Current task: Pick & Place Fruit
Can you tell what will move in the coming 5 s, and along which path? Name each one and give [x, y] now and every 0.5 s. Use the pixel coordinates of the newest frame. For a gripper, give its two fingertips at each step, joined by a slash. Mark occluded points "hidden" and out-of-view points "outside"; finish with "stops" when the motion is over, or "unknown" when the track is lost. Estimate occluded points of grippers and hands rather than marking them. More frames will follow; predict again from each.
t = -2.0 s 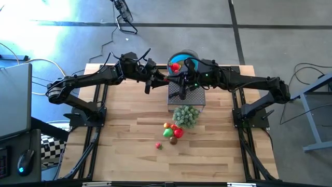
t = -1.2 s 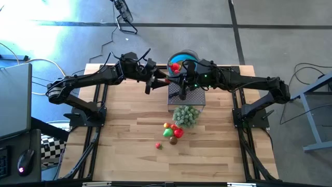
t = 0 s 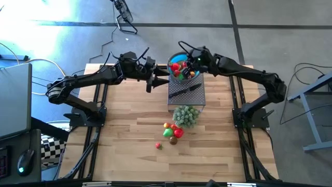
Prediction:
robot's left gripper: [170, 75]/[170, 81] [170, 75]/[170, 81] [170, 74]/[170, 81] [167, 75]/[167, 82] [161, 91]/[162, 98] [151, 105]/[151, 113] [152, 118]/[151, 127] [155, 128]/[154, 136] [156, 136]/[153, 145] [158, 139]/[155, 147] [158, 141]/[155, 149]
robot's right gripper: [186, 61]/[186, 61] [184, 62]/[185, 62] [184, 63]/[186, 60] [186, 70]/[186, 70] [185, 78]/[185, 78] [184, 84]/[184, 84] [185, 94]/[185, 94] [187, 102]/[187, 102] [187, 101]/[187, 101] [186, 97]/[186, 97] [186, 97]/[186, 97]

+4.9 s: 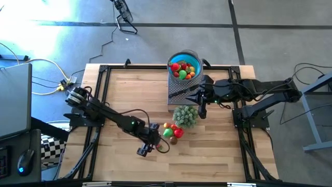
red strawberry: [159, 146] [159, 146] [159, 146] [159, 146] hidden hidden hidden hidden [171, 133] hidden [184, 88]
robot's left gripper: [158, 141]/[155, 149] [158, 141]/[155, 148] [161, 142]/[157, 150] [161, 144]/[157, 151] [161, 143]/[158, 151] [162, 144]/[158, 152] [161, 145]/[158, 150] [160, 145]/[158, 150] [163, 136]/[162, 141] [174, 125]/[173, 130] [186, 87]/[187, 93]
robot's right gripper: [186, 97]/[186, 97] [186, 94]/[186, 94] [186, 94]/[186, 94] [186, 94]/[186, 94] [186, 94]/[186, 94] [186, 95]/[186, 95] [186, 95]/[186, 95] [186, 96]/[186, 95] [189, 99]/[189, 99] [207, 98]/[207, 98] [209, 95]/[209, 95]

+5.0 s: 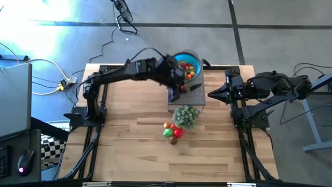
red strawberry: [184, 88] [180, 65] [180, 55] [183, 59] [183, 64] [183, 64] [183, 64] hidden hidden hidden hidden
robot's left gripper: [186, 87]/[187, 93] [182, 60]/[184, 64] [180, 52]/[182, 55] [183, 57]/[185, 61] [179, 59]/[182, 63] [180, 59]/[184, 63] [181, 59]/[184, 64] [184, 63]/[185, 64] [187, 64]/[187, 65] [188, 67]/[189, 68] [181, 63]/[182, 64]
robot's right gripper: [209, 95]/[209, 95] [209, 78]/[209, 78] [207, 72]/[207, 72] stops

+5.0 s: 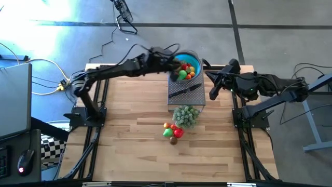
robot's left gripper: [181, 63]/[182, 64] [156, 64]/[157, 66] [129, 72]/[129, 73] [111, 72]/[111, 74] [111, 74]/[111, 75] [116, 84]/[116, 85] stops
robot's right gripper: [206, 72]/[206, 72] [201, 67]/[201, 67] [190, 77]/[190, 77] [185, 92]/[185, 92] [175, 100]/[175, 100] [167, 102]/[167, 102] [160, 105]/[160, 105] [166, 129]/[166, 129] [174, 140]/[174, 140] [182, 149]/[182, 149] [177, 155]/[178, 152]

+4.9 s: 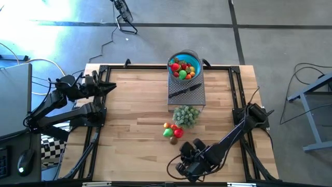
robot's right gripper: [180, 153]/[181, 153] [172, 151]/[178, 142] [170, 149]/[175, 139] [169, 149]/[174, 139] [167, 148]/[172, 139] [167, 147]/[172, 138] [166, 145]/[172, 136] [167, 147]/[172, 139] stops

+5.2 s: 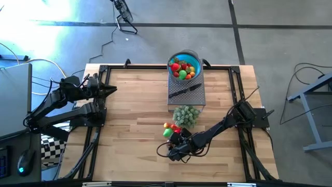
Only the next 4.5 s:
brown kiwi: [171, 143] [170, 143] [165, 146] [161, 141] [161, 110] [173, 72] [185, 62] [189, 62] [189, 62] hidden
robot's left gripper: [118, 88]/[118, 89] [117, 90]/[118, 92] [117, 90]/[118, 92] [117, 90]/[118, 92] [117, 90]/[118, 92] [117, 88]/[117, 89] [116, 86]/[116, 87] [114, 82]/[114, 83] stops
robot's right gripper: [167, 146]/[171, 140] [167, 146]/[171, 141] [163, 148]/[166, 142] [159, 143]/[162, 137] [159, 114]/[163, 107] [169, 75]/[175, 71] [182, 62]/[188, 60] [187, 63]/[193, 61] [187, 63]/[195, 60] [181, 65]/[187, 62]

